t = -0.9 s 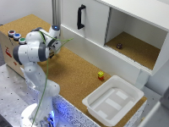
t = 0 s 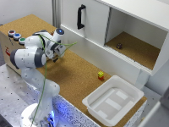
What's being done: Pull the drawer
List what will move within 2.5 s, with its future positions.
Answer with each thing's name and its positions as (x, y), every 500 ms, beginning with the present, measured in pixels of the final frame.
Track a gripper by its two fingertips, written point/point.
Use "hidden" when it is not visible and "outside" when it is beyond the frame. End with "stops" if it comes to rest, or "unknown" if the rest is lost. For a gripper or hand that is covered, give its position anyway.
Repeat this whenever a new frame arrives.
wooden drawer with black handle: (41, 48) (45, 51) (48, 53) (49, 54) stops
gripper: (55, 52)/(54, 51) (59, 55)/(58, 53) (62, 57)/(61, 56) (65, 59)/(64, 58) (67, 60)/(63, 56) (67, 56)/(60, 50)

